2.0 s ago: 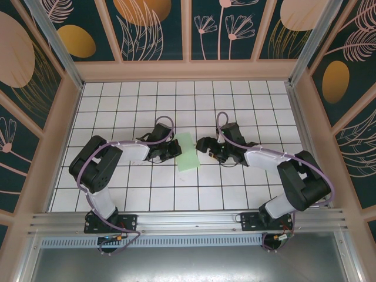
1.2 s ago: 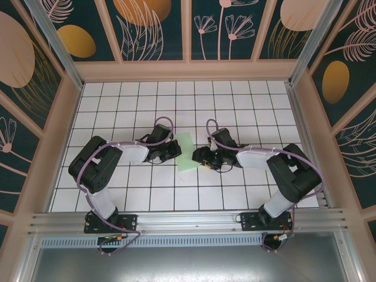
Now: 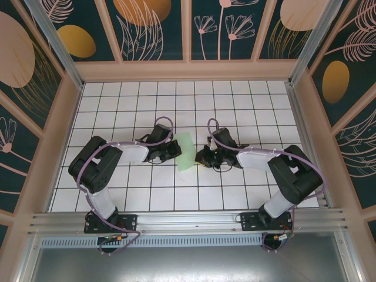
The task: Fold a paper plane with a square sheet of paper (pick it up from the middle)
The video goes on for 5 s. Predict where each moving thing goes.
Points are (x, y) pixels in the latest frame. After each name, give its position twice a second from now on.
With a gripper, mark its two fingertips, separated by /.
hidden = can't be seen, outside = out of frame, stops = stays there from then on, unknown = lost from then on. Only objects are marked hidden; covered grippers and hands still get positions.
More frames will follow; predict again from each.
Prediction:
robot's left gripper: (180, 153)/(180, 153) (181, 144)/(181, 144) (178, 151)/(178, 151) (177, 150)/(178, 150) stops
robot's right gripper: (195, 160)/(196, 161) (198, 165)/(198, 165) (195, 165)/(196, 165) (186, 159)/(186, 160) (184, 158)/(185, 158) (183, 158)/(183, 158) stops

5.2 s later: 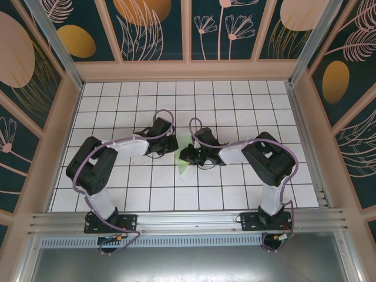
robot's left gripper: (174, 146)/(175, 146) (165, 143)/(167, 141) (172, 147)/(173, 146) (179, 153)/(179, 152) (179, 155)/(179, 155) (178, 157)/(178, 157) (178, 157)/(178, 157) (177, 157)/(178, 157) (177, 156)/(178, 156) (179, 155)/(181, 154) (186, 164)/(187, 164)
robot's right gripper: (180, 158)/(182, 159) (178, 157)/(182, 159) (182, 159)/(182, 159) (182, 159)/(182, 159) (182, 159)/(182, 159) (182, 159)/(182, 159) (185, 152)/(185, 152) (189, 156)/(189, 156) stops

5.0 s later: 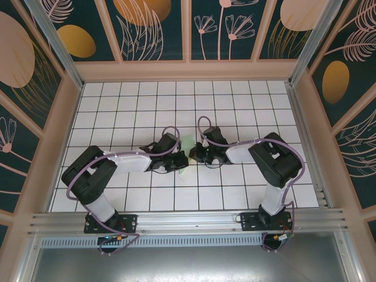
robot's left gripper: (186, 164)/(187, 164) (184, 164)/(185, 164) (183, 165)/(184, 164) (183, 165)/(184, 164) (183, 165)/(183, 165) (183, 164)/(183, 164) (184, 166)/(184, 166) (182, 170)/(182, 170) (179, 175)/(179, 175) (182, 161)/(183, 161) (180, 168)/(181, 168)

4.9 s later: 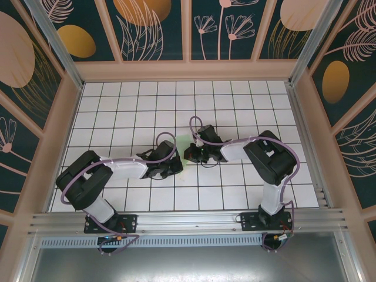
light green folded paper: (183, 152) (183, 152) (183, 151) (183, 151) (184, 152) (185, 154) (186, 155) (185, 155) (185, 155) (184, 155) (179, 158)
robot's left gripper: (180, 168)/(181, 168) (180, 168)/(181, 168) (180, 169)/(180, 169) (180, 169)/(180, 169) (177, 170)/(177, 170) (175, 168)/(175, 168) (177, 164)/(178, 164) (178, 170)/(178, 169) (178, 168)/(178, 168) (175, 170)/(175, 170) (169, 174)/(170, 173)
robot's right gripper: (184, 157)/(184, 157) (184, 156)/(184, 156) (183, 161)/(184, 161) (191, 149)/(191, 149) (191, 146)/(191, 146) (185, 158)/(185, 158) (186, 157)/(187, 157) (182, 162)/(183, 162) stops

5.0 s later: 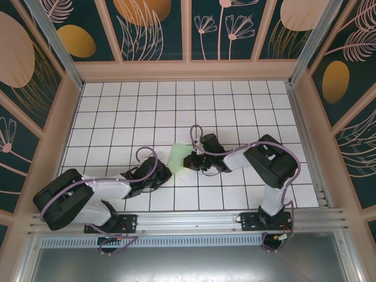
light green folded paper: (179, 158) (183, 156) (186, 154) stops
robot's left gripper: (169, 174)/(170, 173) (169, 174)/(169, 173) (180, 169)/(180, 168) (181, 168)/(181, 168) (180, 170)/(180, 170) (176, 175)/(177, 175) (173, 166)/(175, 166) (180, 155)/(183, 155) (178, 155)/(179, 154) (175, 159)/(176, 159) (175, 159)/(176, 159)
robot's right gripper: (183, 165)/(183, 165) (184, 165)/(184, 165) (199, 152)/(200, 152) (190, 161)/(190, 161) (190, 161)/(190, 161) (189, 160)/(190, 161) (189, 157)/(191, 158) (199, 141)/(208, 146) (197, 146)/(206, 152) (195, 150)/(203, 155) (193, 154)/(198, 158)

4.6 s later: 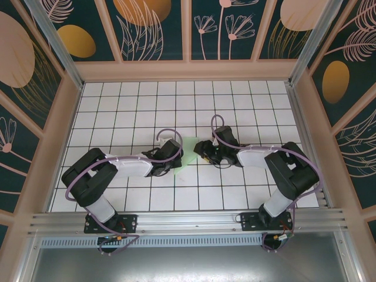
light green folded paper: (186, 153) (186, 153) (186, 153) (193, 150) (199, 148) (200, 148) (200, 148) (201, 148) (202, 147) stops
robot's left gripper: (175, 159)/(176, 158) (175, 159)/(176, 159) (175, 159)/(176, 158) (172, 150)/(176, 149) (170, 139)/(183, 138) (178, 146)/(194, 154) (185, 151)/(196, 161) (192, 152)/(199, 160) (195, 152)/(198, 155) (196, 155)/(197, 157) (196, 156)/(198, 158)
robot's right gripper: (195, 151)/(202, 156) (192, 153)/(197, 157) (188, 154)/(191, 157) (193, 150)/(193, 150) (201, 145)/(202, 145) (203, 151)/(203, 151) (203, 151)/(203, 152) (202, 150)/(202, 150) (201, 148)/(204, 152) (204, 148)/(205, 149) (204, 147)/(204, 148)

